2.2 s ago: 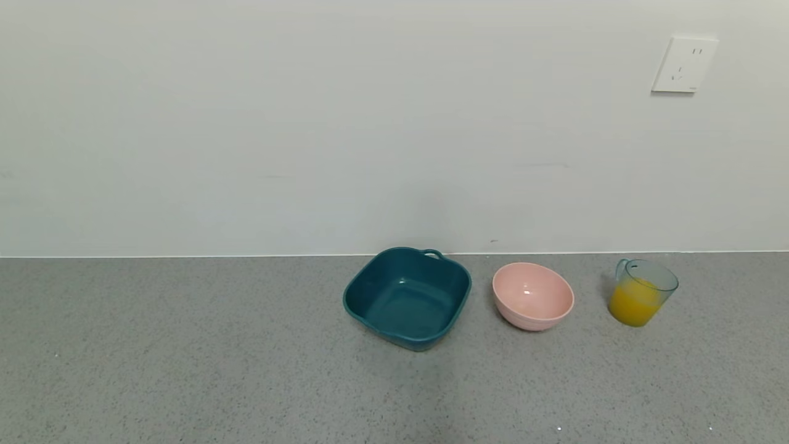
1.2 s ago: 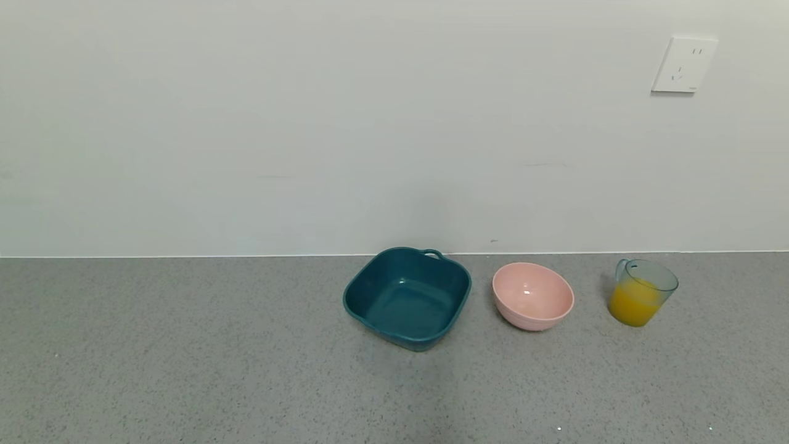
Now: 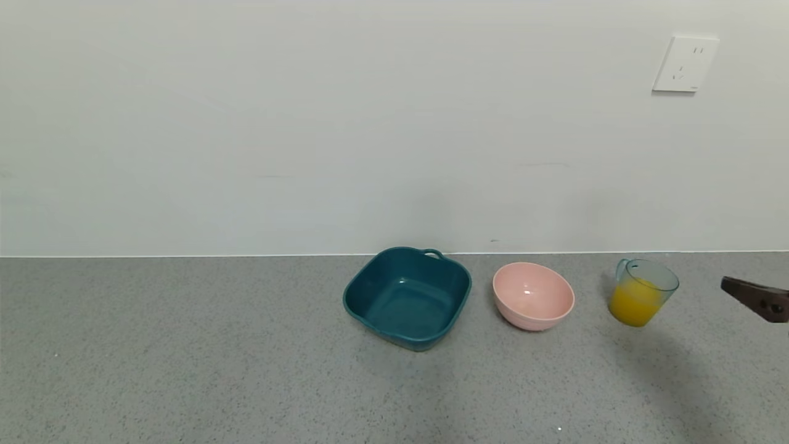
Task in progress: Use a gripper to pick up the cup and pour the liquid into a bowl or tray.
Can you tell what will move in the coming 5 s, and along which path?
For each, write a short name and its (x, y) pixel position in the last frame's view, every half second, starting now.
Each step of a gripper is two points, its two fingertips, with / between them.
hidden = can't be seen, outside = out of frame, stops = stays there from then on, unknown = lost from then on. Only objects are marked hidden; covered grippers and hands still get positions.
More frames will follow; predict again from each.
robot's right gripper: (728, 285)/outside (671, 308)/(743, 312) (639, 323)/(703, 327) (630, 319)/(690, 327) (623, 323)/(680, 332) (618, 309)/(672, 318) (614, 299)/(667, 309) (613, 296)/(664, 304) (611, 293)/(662, 301) (610, 291)/(660, 299) (616, 291)/(656, 298)

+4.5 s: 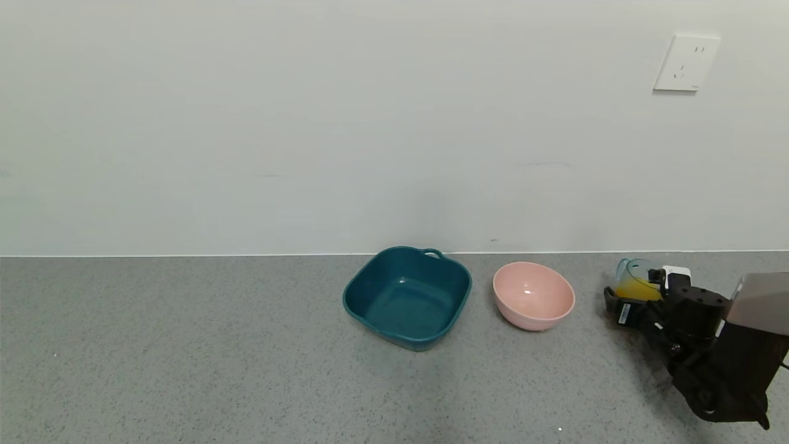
translucent blue cup: (641, 292) (642, 291) (642, 289) (642, 285) (643, 270) (642, 260) (636, 257) (622, 260) (610, 262) (604, 261) (599, 260)
robot's right gripper: (610, 291)/(661, 299) (616, 292)/(656, 298) (617, 291)/(656, 298) (618, 285)/(658, 290) (620, 272)/(661, 275) (616, 267)/(659, 265) (614, 267)/(656, 259) (603, 271)/(643, 257) (592, 280)/(629, 262) (589, 278)/(624, 256) (589, 276)/(621, 251)

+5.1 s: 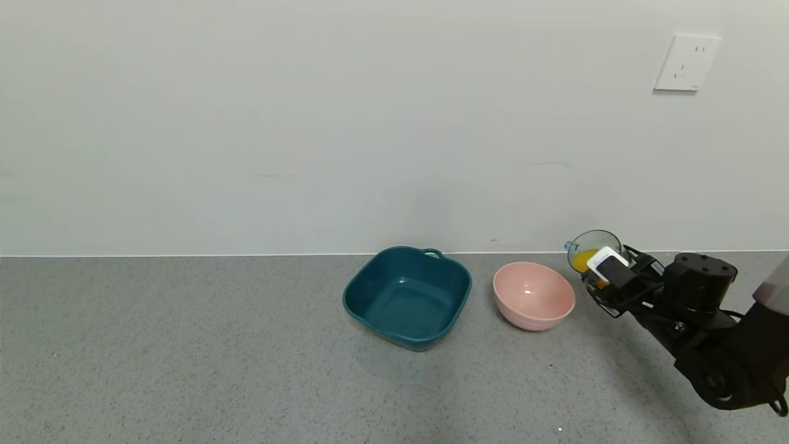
translucent blue cup: (598, 260) (592, 260) (587, 259) (585, 260) (582, 261) (578, 264) (577, 264) (576, 263) (574, 264) stops
robot's right gripper: (589, 276)/(621, 250) (590, 273)/(617, 243) (585, 273)/(608, 242) (584, 271)/(604, 239) (583, 272)/(600, 239) (582, 274)/(595, 241) (583, 272)/(591, 239) (582, 271)/(588, 238) (582, 270)/(585, 237) stops

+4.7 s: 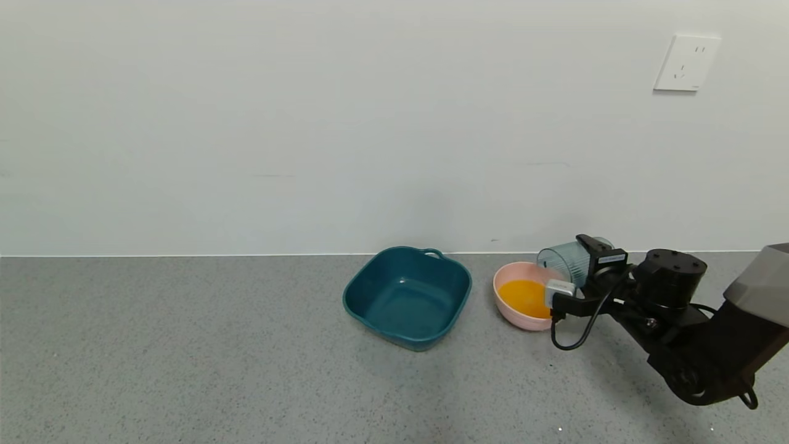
translucent blue cup: (571, 265) (570, 266) (572, 264) (586, 263) (600, 263) (636, 254) (651, 259) (646, 265) (638, 268) (635, 269) (632, 272)
robot's right gripper: (578, 272)/(581, 239) (577, 274)/(580, 241) (578, 271)/(582, 238) (587, 267)/(594, 233) (602, 276)/(623, 241) (621, 270)/(664, 247) (626, 269)/(674, 263) (616, 276)/(661, 276) (613, 274)/(655, 277) (611, 273)/(650, 278) (609, 276)/(647, 281)

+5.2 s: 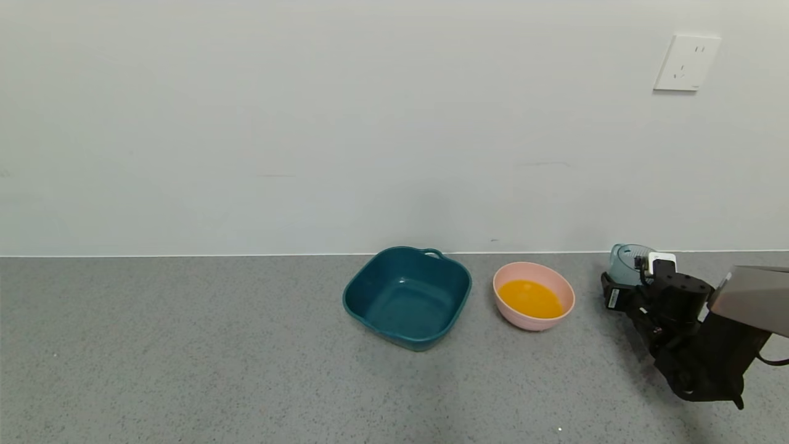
robot's right gripper: (609, 276)/(647, 282) (607, 278)/(646, 284) (605, 280)/(646, 285) (602, 281)/(647, 287) (602, 286)/(650, 292) (607, 292)/(656, 298) (621, 299)/(674, 304) (674, 309)/(741, 315) (773, 337)/outside outside outside

